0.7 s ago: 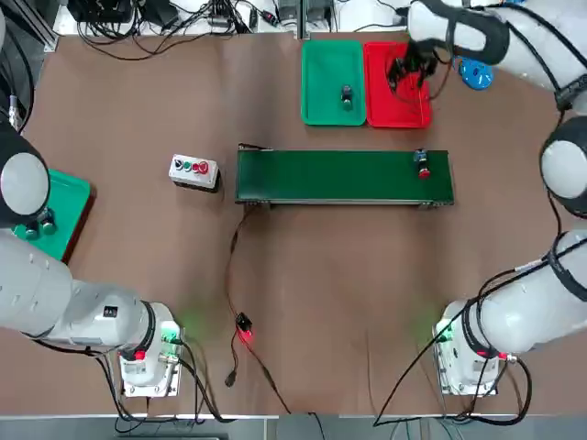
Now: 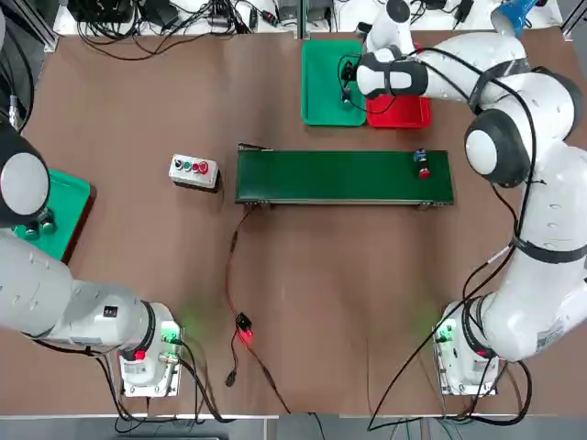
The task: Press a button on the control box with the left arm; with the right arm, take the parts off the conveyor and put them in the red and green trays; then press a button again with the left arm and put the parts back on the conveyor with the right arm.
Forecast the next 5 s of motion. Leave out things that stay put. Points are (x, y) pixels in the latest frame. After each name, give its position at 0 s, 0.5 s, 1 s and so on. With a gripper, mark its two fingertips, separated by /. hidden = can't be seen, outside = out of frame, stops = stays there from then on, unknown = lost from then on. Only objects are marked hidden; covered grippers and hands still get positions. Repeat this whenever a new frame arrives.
green push button: (347, 96) hidden hidden hidden hidden hidden hidden hidden hidden (326, 107) (307, 142)
right gripper: (349, 93)/(373, 93) (344, 94)/(366, 94) (343, 94)/(364, 94) (342, 94)/(362, 94) (341, 94)/(360, 94) (341, 93)/(357, 93) (342, 93)/(354, 93) (340, 93)/(351, 93) (336, 93)/(348, 93) (321, 103)/(333, 103) (302, 138)/(314, 138)

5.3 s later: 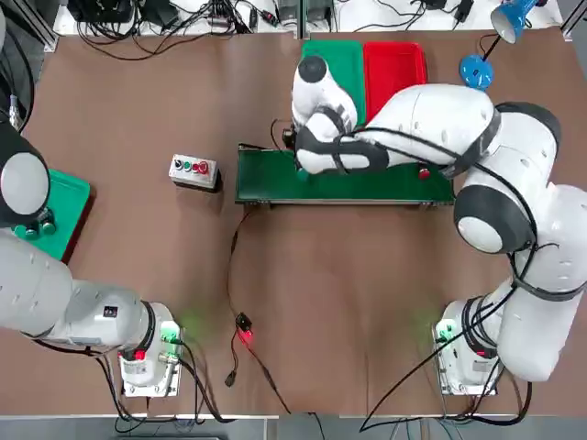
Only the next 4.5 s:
right gripper: (296, 163)/(308, 163) (298, 164)/(311, 164) (300, 165)/(314, 165) (305, 155)/(320, 155) (320, 99)/(340, 101) outside outside outside outside outside

